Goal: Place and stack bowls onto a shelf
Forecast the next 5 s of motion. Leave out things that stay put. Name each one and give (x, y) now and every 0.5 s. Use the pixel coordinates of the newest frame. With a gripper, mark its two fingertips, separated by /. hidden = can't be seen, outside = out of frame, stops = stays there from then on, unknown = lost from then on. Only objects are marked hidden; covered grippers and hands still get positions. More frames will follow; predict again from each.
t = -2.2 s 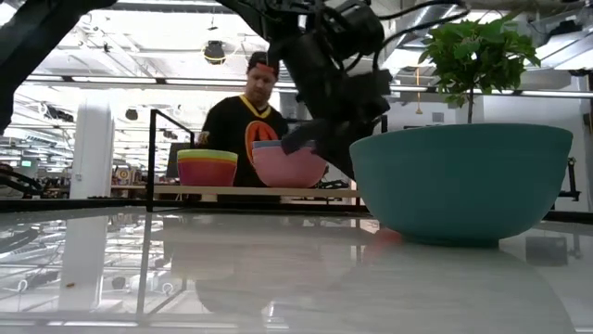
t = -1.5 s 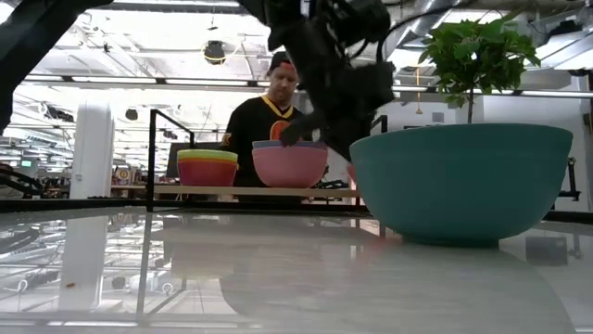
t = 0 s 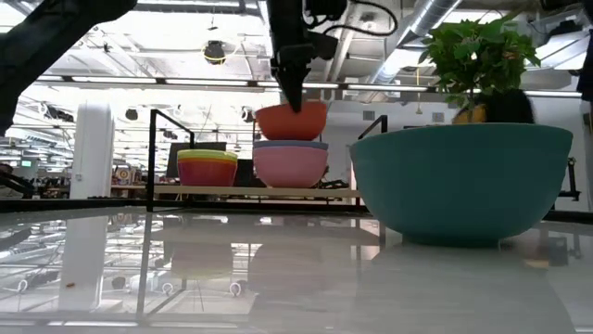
orange bowl: (292, 122) (293, 138) (294, 140) (294, 140) (295, 140) (295, 140) (295, 140) (295, 148) stops
robot's left gripper: (297, 110)/(297, 110) (298, 129)/(298, 129) (296, 130)/(296, 130) (297, 130)/(296, 129) (292, 102)/(292, 101) (303, 122)/(303, 122) (313, 105)/(313, 105) (302, 125)/(302, 125) (349, 93)/(350, 88) (372, 111)/(379, 100) (377, 150)/(388, 141)
robot's right gripper: (590, 128)/outside (590, 128)/outside (590, 129)/outside (590, 129)/outside (591, 129)/outside outside outside outside outside outside outside

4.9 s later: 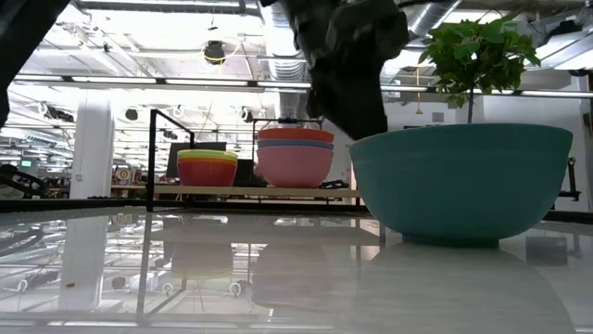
teal bowl: (461, 183) (449, 182) (417, 140) (345, 118) (299, 109) (294, 126) (293, 141) stops
robot's left gripper: (373, 142)/(383, 133) (365, 175)/(374, 169) (370, 158)/(370, 158) (327, 71)/(327, 71) (278, 103)/(278, 103) (282, 124)/(282, 124) (282, 131)/(284, 130) (288, 110)/(295, 105) (289, 6)/outside outside outside
robot's right gripper: outside outside outside outside (561, 133)/(569, 138) (540, 137)/(552, 142) (539, 137)/(552, 142) (534, 136)/(544, 140) (455, 86)/(462, 92) (465, 3)/(469, 17) (481, 38)/(484, 53)

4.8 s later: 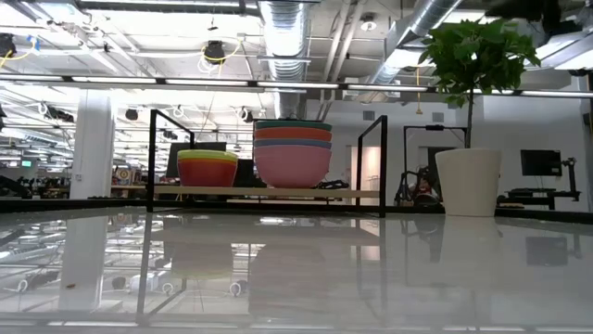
robot's left gripper: outside (230, 11)/outside (202, 60)/(201, 43) (191, 41)/(185, 18) (153, 42)/(149, 21) (152, 59)/(150, 41) (164, 80)/(160, 61) (164, 86)/(160, 67) (141, 28)/(118, 6) (137, 49)/(113, 28) (143, 68)/(122, 51)
robot's right gripper: (483, 15)/(486, 30) (476, 59)/(480, 74) (478, 71)/(482, 86) (473, 78)/(477, 94) (488, 67)/(491, 83) (478, 111)/(483, 124) (474, 125)/(480, 137) (473, 140)/(476, 151) (480, 127)/(474, 136) stops

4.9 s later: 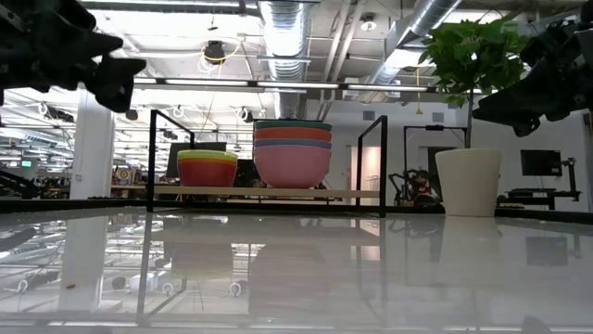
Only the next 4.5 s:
robot's left gripper: (143, 63)/(122, 45) (142, 88)/(122, 73) (145, 91)/(126, 76) stops

